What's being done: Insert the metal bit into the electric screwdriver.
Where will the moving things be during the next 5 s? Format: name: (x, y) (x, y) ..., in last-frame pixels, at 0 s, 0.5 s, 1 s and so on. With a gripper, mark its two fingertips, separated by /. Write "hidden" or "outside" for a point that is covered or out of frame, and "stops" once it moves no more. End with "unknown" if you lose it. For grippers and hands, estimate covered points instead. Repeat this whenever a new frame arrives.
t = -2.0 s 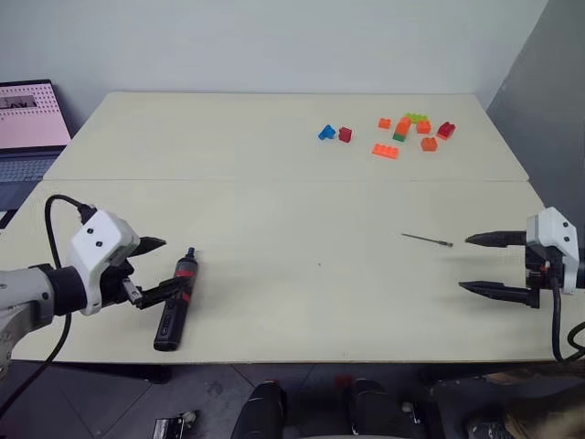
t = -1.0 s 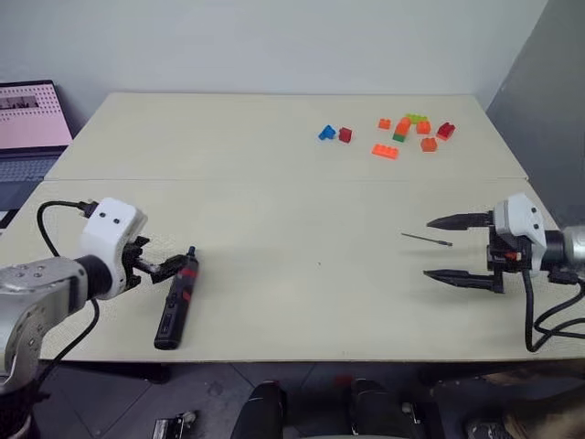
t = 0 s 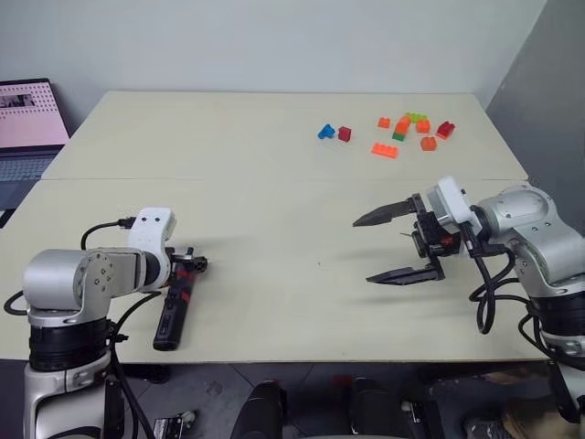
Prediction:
black and red electric screwdriver: (177, 300) (177, 300) (177, 300) (177, 300) (182, 299) (182, 299) (182, 299) (182, 299) (179, 299) (223, 241) (308, 207)
left gripper: (175, 256)/(207, 263) (178, 256)/(207, 262) (179, 254)/(207, 259) (177, 252)/(203, 256) (171, 255)/(188, 257) (170, 248)/(189, 245) (172, 259)/(193, 259) (174, 271)/(197, 273) (171, 273)/(194, 275) (221, 213)/(243, 218) (303, 181)/(331, 187)
right gripper: (353, 225)/(367, 280) (347, 224)/(362, 279) (345, 222)/(361, 279) (343, 221)/(359, 278) (344, 222)/(359, 278) (346, 223)/(361, 279) (346, 225)/(361, 281) (346, 226)/(361, 283) (346, 230)/(361, 286) (352, 219)/(363, 274) (373, 188)/(362, 239)

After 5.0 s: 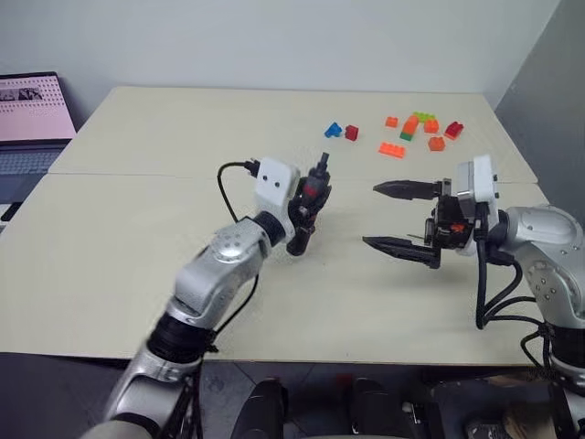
black and red electric screwdriver: (308, 207) (302, 222) (275, 225) (259, 244) (258, 256) (262, 256) (263, 256) (260, 255) (328, 202) (314, 210) (299, 218)
left gripper: (303, 181)/(331, 187) (301, 197)/(325, 205) (287, 201)/(302, 216) (284, 231)/(288, 251) (282, 241)/(285, 275) (287, 241)/(292, 274) (293, 246)/(296, 269) (292, 246)/(293, 267) (352, 172)/(364, 190) (325, 178)/(341, 192) (297, 185)/(319, 194)
right gripper: (373, 188)/(362, 239) (373, 190)/(362, 240) (372, 203)/(365, 253) (370, 225)/(369, 276) (369, 238)/(369, 290) (368, 247)/(370, 299) (368, 252)/(370, 305) (368, 252)/(370, 305) (379, 226)/(378, 277) (388, 217)/(385, 265) (398, 208)/(393, 254)

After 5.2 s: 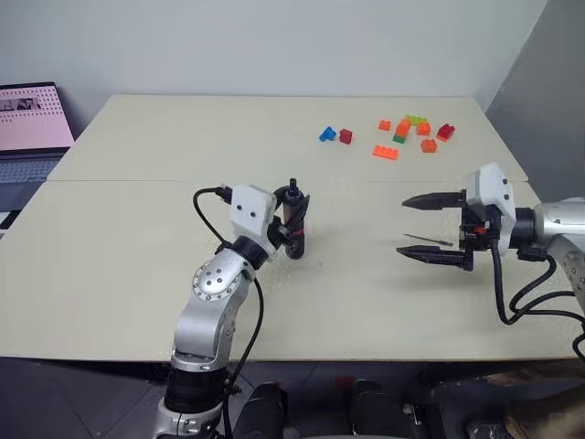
black and red electric screwdriver: (293, 221) (292, 224) (292, 224) (292, 225) (294, 226) (308, 223) (322, 217) (318, 213) stops
thin metal bit: (429, 240) (427, 240) (428, 240) (414, 222) (385, 163) (367, 118) (355, 104) (332, 115) (331, 129) (331, 133) (332, 137)
left gripper: (286, 187)/(310, 195) (284, 191)/(306, 199) (284, 191)/(307, 200) (284, 193)/(307, 201) (288, 193)/(311, 202) (304, 189)/(326, 198) (319, 182)/(342, 191) (314, 176)/(337, 185) stops
right gripper: (401, 204)/(396, 249) (429, 217)/(425, 251) (433, 230)/(429, 249) (420, 221)/(418, 227) (387, 168)/(385, 172) (366, 126)/(364, 130) (353, 111)/(351, 115) (330, 123)/(327, 126) (331, 136)/(327, 140) (331, 140)/(328, 143) (331, 143)/(328, 147)

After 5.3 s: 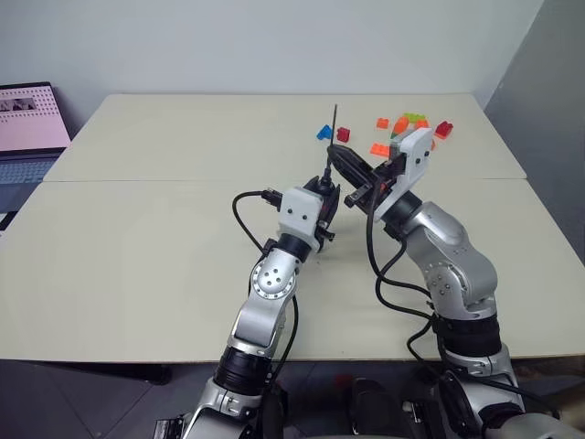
thin metal bit: (332, 140) (335, 140) (337, 140) (335, 143) (335, 143) (335, 143) (332, 142) (332, 145) (332, 143) (331, 143) (344, 129)
left gripper: (317, 177)/(340, 186) (316, 178)/(339, 187) (318, 180)/(341, 189) (317, 180)/(340, 190) (318, 181)/(341, 190) (319, 181)/(341, 190) (317, 180)/(340, 190) (317, 182)/(339, 191) (317, 182)/(340, 191) (317, 182)/(340, 191) (305, 184)/(328, 193)
right gripper: (331, 145)/(328, 149) (332, 152)/(329, 156) (333, 154)/(330, 158) (332, 156)/(329, 159) (332, 156)/(329, 160) (333, 156)/(330, 160) (330, 156)/(327, 160) (330, 158)/(327, 162) (330, 158)/(328, 161) (330, 157)/(327, 161) (343, 143)/(341, 148)

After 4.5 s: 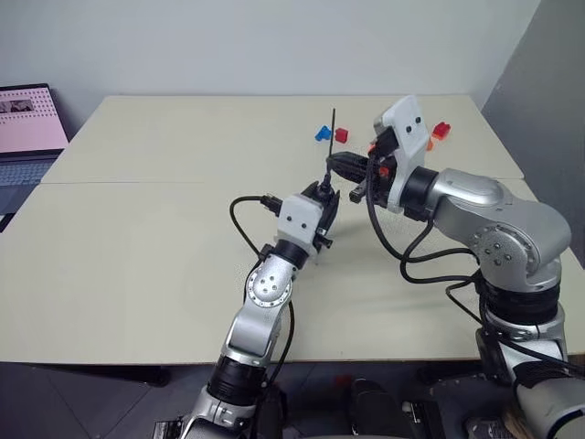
black and red electric screwdriver: (318, 217) (310, 218) stops
thin metal bit: (331, 143) (344, 129) (327, 124) (319, 128) (314, 143) (316, 143) (316, 144) (315, 146) (316, 147) (314, 146) (316, 151)
left gripper: (317, 182)/(340, 191) (305, 184)/(328, 193) stops
right gripper: (330, 157)/(327, 161) (343, 143)/(341, 148) (326, 139)/(323, 144) (318, 144)/(315, 149) (314, 157)/(310, 161) (316, 157)/(312, 161) (315, 158)/(312, 162) (314, 160)/(311, 163) stops

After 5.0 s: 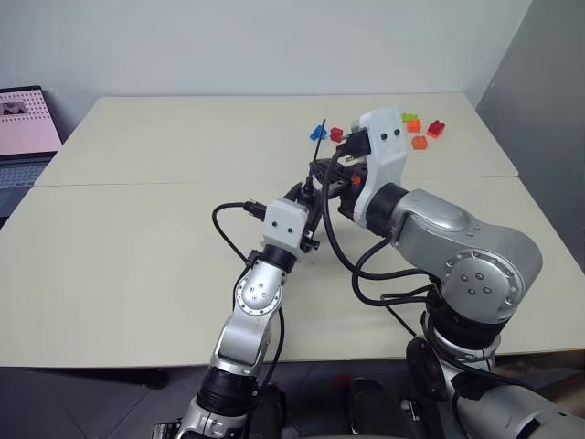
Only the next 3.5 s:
black and red electric screwdriver: (306, 217) (304, 217) (305, 217) (301, 219) (295, 219) (271, 206) (271, 217) (273, 219)
thin metal bit: (316, 151) (315, 150) (314, 152) (306, 151) (302, 157) (314, 174) (330, 221) (334, 225)
left gripper: (301, 182)/(324, 192) (299, 182)/(322, 191) (300, 182)/(324, 192) (297, 185)/(320, 195) (292, 185)/(314, 196) (287, 182)/(298, 200) (301, 201)/(302, 234) (303, 196)/(309, 243)
right gripper: (313, 162)/(310, 166) (312, 162)/(308, 166) (312, 162)/(308, 166) (306, 165)/(303, 169) (319, 166)/(304, 186) (385, 160)/(370, 193) (392, 196)/(388, 239) (392, 201)/(388, 243)

